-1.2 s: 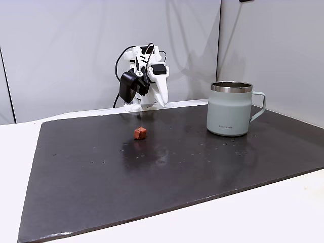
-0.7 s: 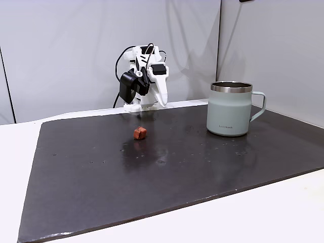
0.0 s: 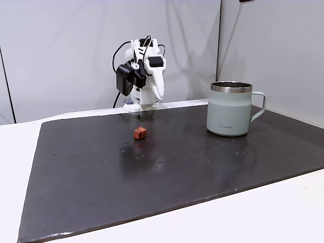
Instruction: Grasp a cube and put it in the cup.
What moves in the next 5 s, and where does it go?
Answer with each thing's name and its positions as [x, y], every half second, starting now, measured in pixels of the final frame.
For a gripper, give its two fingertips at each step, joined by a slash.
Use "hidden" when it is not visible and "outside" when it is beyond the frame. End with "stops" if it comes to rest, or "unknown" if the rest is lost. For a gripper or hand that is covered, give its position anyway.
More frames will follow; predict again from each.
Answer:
white robot gripper: [159, 99]/[161, 98] [153, 89]/[155, 88] [146, 79]/[148, 78] [140, 80]/[143, 79] [136, 88]/[138, 87] [135, 96]/[137, 95] [140, 101]/[143, 100] [141, 105]/[153, 107] [136, 119]/[153, 125] [135, 127]/[151, 135] [132, 130]/[145, 138]

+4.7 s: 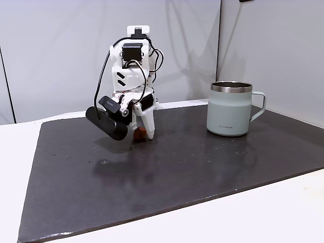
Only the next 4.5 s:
small red cube: [140, 133] [135, 132] [132, 132] [139, 106] [145, 72] [171, 65] [222, 64] [237, 78] [233, 71] hidden
white robot gripper: [134, 130]/[150, 139] [131, 130]/[142, 137] [129, 130]/[136, 137] [135, 106]/[143, 111] [141, 72]/[148, 75] [166, 66]/[175, 67] [216, 69]/[228, 65] [231, 83]/[244, 79] [227, 76]/[239, 72] [224, 71]/[250, 63]

